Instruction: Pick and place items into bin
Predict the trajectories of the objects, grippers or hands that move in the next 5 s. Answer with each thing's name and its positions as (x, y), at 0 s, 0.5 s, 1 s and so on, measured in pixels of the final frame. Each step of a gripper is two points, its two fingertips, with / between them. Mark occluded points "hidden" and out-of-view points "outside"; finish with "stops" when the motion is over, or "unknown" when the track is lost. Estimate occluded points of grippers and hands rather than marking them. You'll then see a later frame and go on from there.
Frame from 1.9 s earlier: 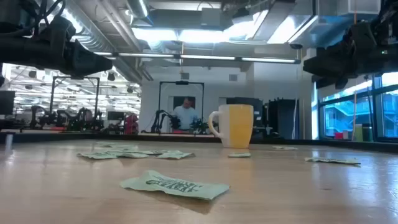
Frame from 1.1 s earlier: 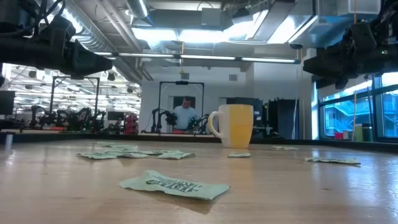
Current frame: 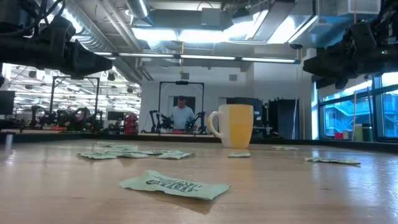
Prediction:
robot's right gripper: (304, 64)/(304, 68) (304, 64)/(304, 68) (304, 64)/(304, 68) (304, 63)/(304, 68) (304, 63)/(304, 69) (304, 63)/(304, 69) (304, 63)/(304, 69) (304, 62)/(304, 69) (305, 62)/(304, 69) (305, 44)/(304, 50) (288, 81)/(293, 85)

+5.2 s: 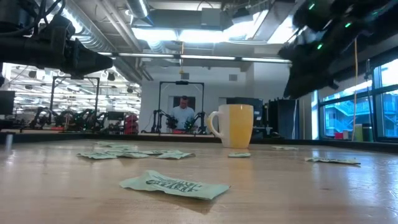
green sweetener packet: (285, 148) (285, 148) (285, 148) (285, 148) (286, 147) (286, 147) (287, 138) (289, 121) hidden hidden hidden
robot's right gripper: (285, 98)/(290, 101) (291, 127)/(297, 127) (285, 134)/(296, 135) (288, 144)/(299, 145) (293, 149)/(299, 149) (295, 150)/(298, 150) (295, 142)/(295, 142) (295, 95)/(295, 95) outside outside outside

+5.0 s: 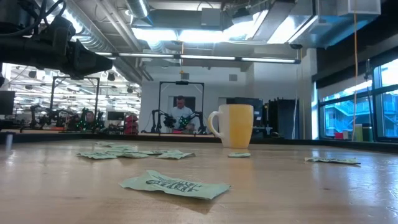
green sweetener packet: (333, 161) (333, 161) (333, 161) (333, 161) (333, 161) (333, 161) (332, 160) (330, 160) (335, 159) (335, 145) (334, 91)
robot's right gripper: outside outside outside outside outside (358, 112)/(372, 113) (342, 146)/(356, 148) (342, 157)/(353, 160) (356, 172)/(362, 173) (357, 160)/(357, 160) (362, 70)/(362, 70)

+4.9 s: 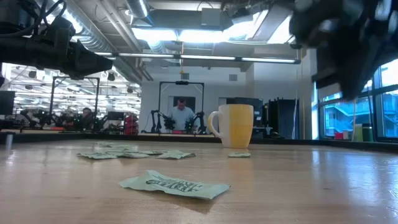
robot's left gripper: (112, 67)/(112, 64) (112, 67)/(112, 64) (112, 67)/(112, 64) (112, 67)/(112, 64) (112, 67)/(112, 64) (112, 66)/(112, 63) (112, 69)/(112, 65) (114, 84)/(115, 80) (129, 67)/(122, 63) (115, 81)/(97, 79) (93, 143)/(78, 145)
robot's right gripper: (350, 101)/(350, 101) outside outside outside outside outside (348, 54)/(356, 57) (292, 63)/(294, 66) (295, 60)/(296, 63) (291, 63)/(292, 67) (292, 63)/(292, 67)

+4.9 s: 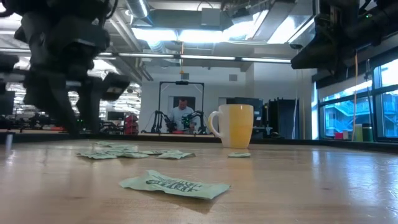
green sweetener packet: (98, 156) (98, 156) (96, 152) (95, 128) (96, 62) hidden hidden hidden hidden hidden hidden
robot's left gripper: (95, 135)/(79, 137) (91, 159)/(77, 162) (85, 164)/(81, 165) (97, 128)/(97, 128) outside outside outside outside outside outside outside
robot's right gripper: (292, 63)/(292, 67) (292, 64)/(293, 68) (293, 66)/(293, 69) (293, 67)/(294, 70) (296, 72)/(297, 75) (297, 73)/(298, 76) (298, 75)/(299, 78) (298, 75)/(299, 78) (298, 75)/(299, 78) stops

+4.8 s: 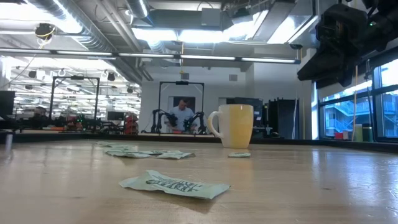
green sweetener packet: (175, 186) (175, 186) (175, 186) (173, 174) (162, 111) (151, 49) (75, 2) hidden hidden hidden hidden
robot's left gripper: outside (157, 77)/(141, 72) (176, 139)/(149, 142) (163, 176)/(142, 182) (157, 181)/(152, 182) (126, 96)/(126, 95) outside outside outside outside (29, 47)/(7, 39)
robot's right gripper: (298, 76)/(299, 78) (300, 78)/(301, 81) (301, 80)/(302, 82) (301, 80)/(302, 82) (303, 83)/(304, 86) stops

